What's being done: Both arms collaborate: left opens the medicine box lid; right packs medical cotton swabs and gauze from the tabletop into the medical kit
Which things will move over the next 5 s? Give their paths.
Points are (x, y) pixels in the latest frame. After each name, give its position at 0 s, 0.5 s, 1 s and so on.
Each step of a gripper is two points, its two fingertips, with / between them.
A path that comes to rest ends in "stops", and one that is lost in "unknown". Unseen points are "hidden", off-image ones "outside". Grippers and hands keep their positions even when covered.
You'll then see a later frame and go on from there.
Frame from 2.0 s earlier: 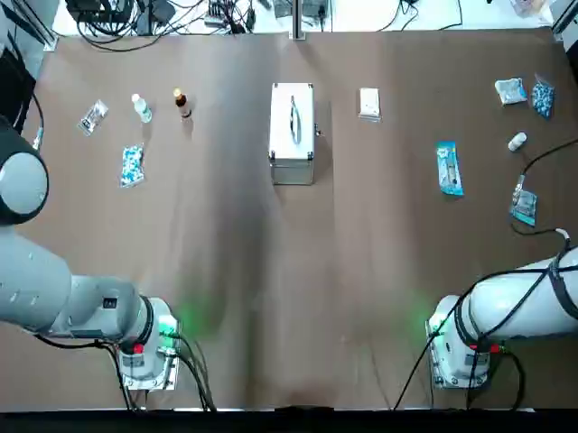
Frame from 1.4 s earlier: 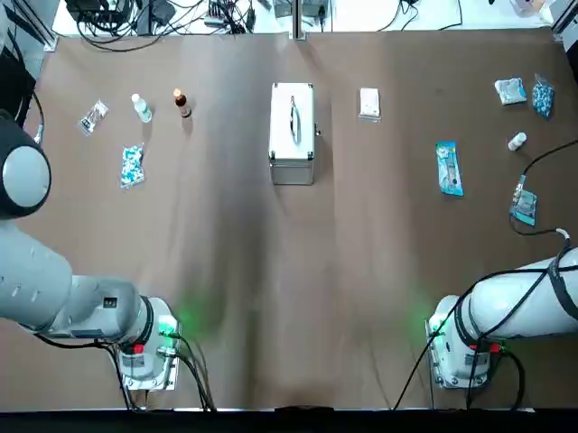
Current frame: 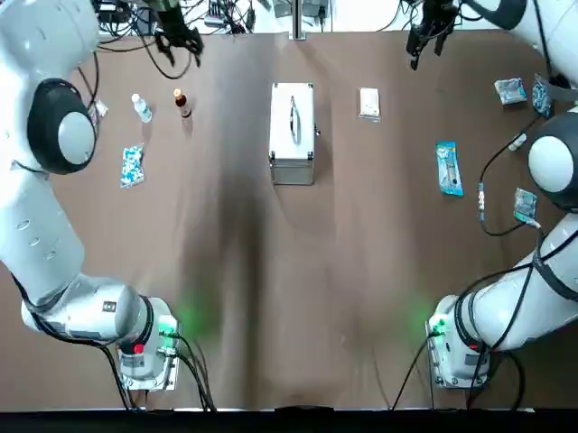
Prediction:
left gripper: (172, 65)/(199, 66) (213, 81)/(239, 79) (248, 92)/(273, 86) (272, 102)/(298, 92) (283, 115)/(303, 106) (287, 120)/(299, 113) (288, 119)/(297, 114) (289, 118)/(294, 115) (289, 117)/(293, 115) (284, 111)/(289, 110) (273, 105)/(278, 103)
right gripper: (414, 69)/(437, 54) (392, 78)/(412, 64) (372, 80)/(384, 66) (358, 89)/(360, 71) (346, 115)/(342, 95) (332, 133)/(326, 112) (326, 139)/(321, 118) (320, 143)/(316, 123) (319, 144)/(315, 124) (318, 142)/(315, 122) (317, 140)/(314, 118)

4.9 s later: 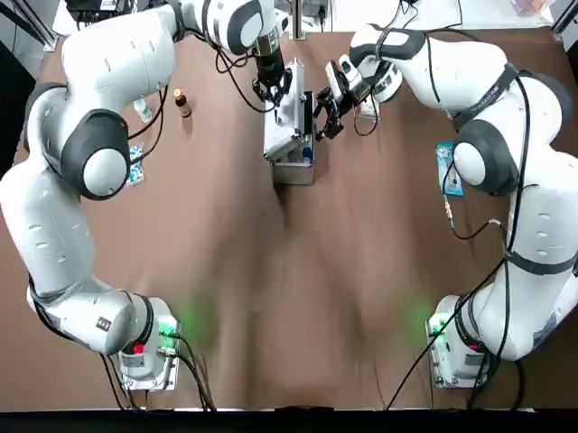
left gripper: (275, 106)/(279, 104) (264, 103)/(269, 101) (259, 101)/(264, 100) (247, 96)/(255, 94) (230, 90)/(245, 89) (202, 70)/(224, 68) (166, 41)/(195, 38) (132, 31)/(167, 27) (118, 25)/(154, 22) outside outside
right gripper: (317, 140)/(314, 118) (316, 140)/(314, 118) (316, 140)/(314, 118) (316, 140)/(314, 119) (316, 140)/(314, 119) (316, 136)/(314, 116) (315, 129)/(312, 110) (331, 101)/(327, 82) (371, 62)/(366, 40) (408, 35)/(407, 13) (442, 21)/(449, 9)

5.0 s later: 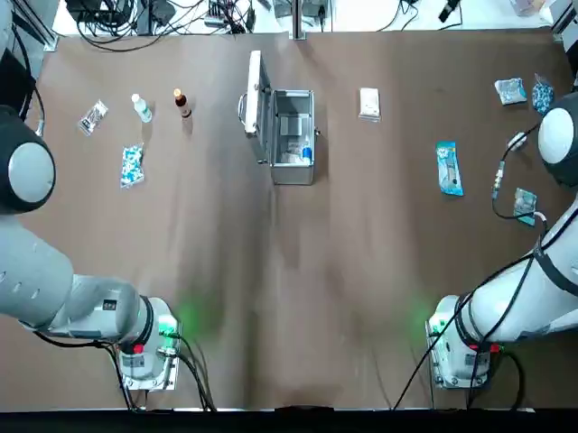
long blue cotton swab packet: (449, 168) (449, 168) (449, 168) (449, 168) (449, 168) (449, 168) (449, 158) (405, 121) (360, 116) (318, 129) (291, 142)
right gripper: (442, 21)/(449, 9) (446, 43)/(465, 41) (446, 76)/(467, 77) (444, 114)/(462, 115) (441, 151)/(457, 152) (443, 165)/(452, 166) (445, 156)/(451, 156) (401, 116)/(406, 115) (358, 107)/(365, 107) (320, 116)/(329, 118) (300, 115)/(315, 120)

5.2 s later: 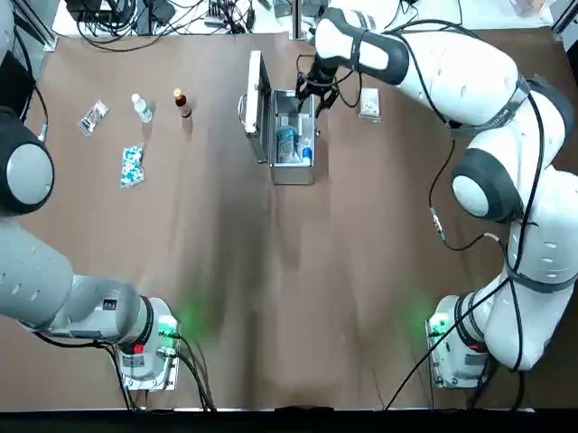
white gauze packet: (369, 104) (369, 104) (369, 104) (369, 104) (369, 104) (369, 104) (361, 101) (332, 92) (302, 113) (299, 136) (299, 137)
right gripper: (299, 111)/(316, 117) (345, 75)/(363, 81) (353, 82)/(373, 87) (358, 92)/(379, 96) (359, 99)/(379, 102) (361, 100)/(377, 102) (356, 95)/(366, 97) (329, 81)/(340, 84) (292, 106)/(314, 112) (293, 99)/(318, 107) (337, 56)/(364, 64)

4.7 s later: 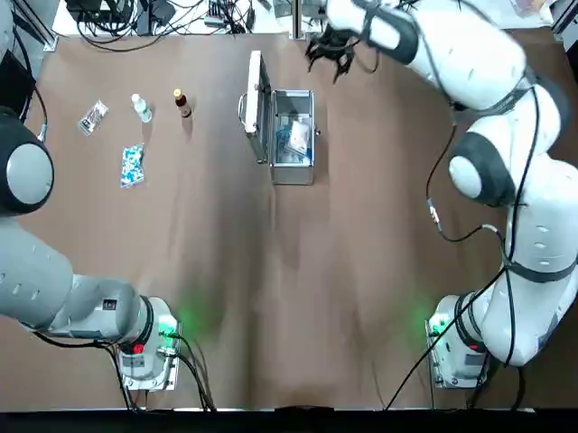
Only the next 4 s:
right gripper: (308, 71)/(333, 83) (364, 43)/(391, 48) (433, 11)/(463, 14) (453, 1)/(484, 4) (455, 3)/(488, 6) (461, 3)/(493, 5) outside outside outside

